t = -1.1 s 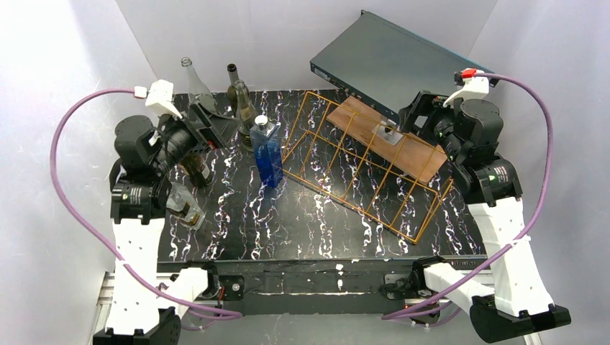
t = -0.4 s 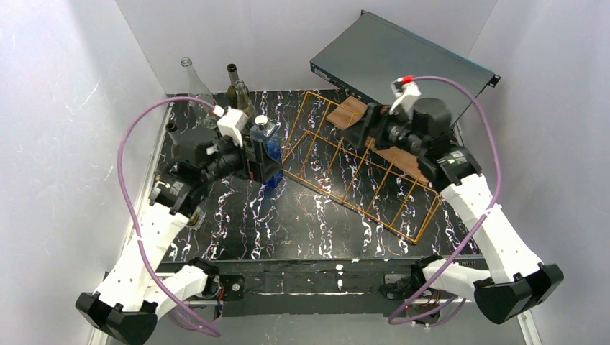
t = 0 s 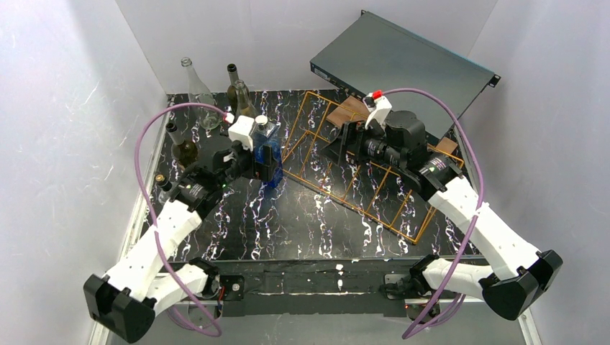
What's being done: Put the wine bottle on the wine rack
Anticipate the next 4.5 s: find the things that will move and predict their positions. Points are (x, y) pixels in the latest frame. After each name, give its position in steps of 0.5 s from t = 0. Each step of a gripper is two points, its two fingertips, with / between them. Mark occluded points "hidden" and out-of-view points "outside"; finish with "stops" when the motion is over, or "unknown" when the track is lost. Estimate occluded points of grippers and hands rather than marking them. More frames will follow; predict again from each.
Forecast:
blue square glass bottle: (267, 153) (267, 153) (267, 153) (267, 153) (266, 157) (263, 161) (259, 165) (254, 167) (250, 169) (248, 170)
gold wire wine rack: (367, 166) (367, 166) (367, 166) (367, 166) (366, 166) (365, 166) (365, 167) (365, 168) (363, 174) (361, 178)
left gripper: (270, 179)/(276, 158) (270, 164)/(276, 143) (270, 162)/(276, 141) (268, 162)/(276, 142) (265, 165)/(272, 145) (262, 170)/(269, 150) (259, 174)/(265, 154) (255, 177)/(262, 157) (252, 178)/(260, 157) (250, 180)/(258, 159)
right gripper: (336, 164)/(321, 151) (339, 174)/(324, 162) (339, 177)/(325, 164) (354, 178)/(342, 166) (350, 188)/(341, 178) (342, 193)/(334, 184) (335, 196)/(328, 189) (330, 201)/(324, 196) (329, 210)/(323, 205) (327, 214)/(321, 210)

